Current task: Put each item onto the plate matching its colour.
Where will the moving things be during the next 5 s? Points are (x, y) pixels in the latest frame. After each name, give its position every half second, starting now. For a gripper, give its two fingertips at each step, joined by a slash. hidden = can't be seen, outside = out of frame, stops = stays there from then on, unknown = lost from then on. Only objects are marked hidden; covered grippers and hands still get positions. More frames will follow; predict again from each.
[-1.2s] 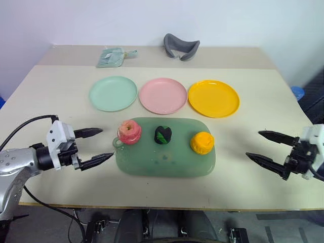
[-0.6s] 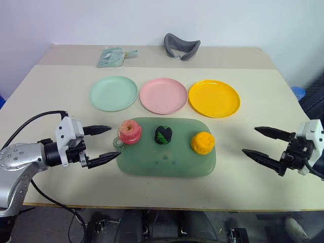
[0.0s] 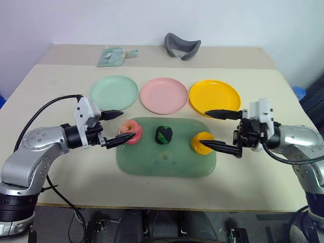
red apple: (130, 132) (131, 115) (132, 94) (143, 78) (161, 89) stops
black and green ball: (164, 135) (164, 135) (164, 135) (164, 135) (164, 135) (164, 135) (164, 135) (164, 123) (149, 103) (123, 88) (120, 91)
left gripper: (124, 113)/(136, 133) (126, 100)/(139, 118) (128, 84)/(144, 98) (139, 71)/(154, 79) (156, 81)/(171, 88) (156, 81)/(174, 90) (161, 113)/(169, 132) (165, 114)/(169, 128) (149, 99)/(154, 106) (116, 82)/(131, 88) (119, 98)/(135, 110)
right gripper: (205, 113)/(199, 141) (196, 111)/(192, 138) (193, 108)/(188, 134) (196, 100)/(187, 124) (201, 94)/(187, 116) (208, 103)/(192, 122) (214, 127)/(201, 147) (221, 134)/(207, 154) (223, 132)/(210, 153) (219, 124)/(206, 146) (212, 124)/(200, 145)

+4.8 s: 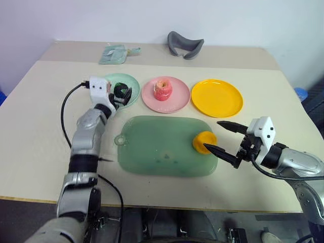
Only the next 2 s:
yellow-orange round fruit: (204, 143) (204, 143) (203, 133) (209, 92) (209, 96)
left gripper: (109, 84)/(132, 88) (134, 119)/(140, 144) (136, 122)/(142, 147) (137, 122)/(145, 147) (136, 117)/(148, 139)
right gripper: (217, 122)/(203, 143) (206, 128)/(194, 147) (207, 124)/(194, 138) (213, 83)/(198, 94) (213, 87)/(198, 98)

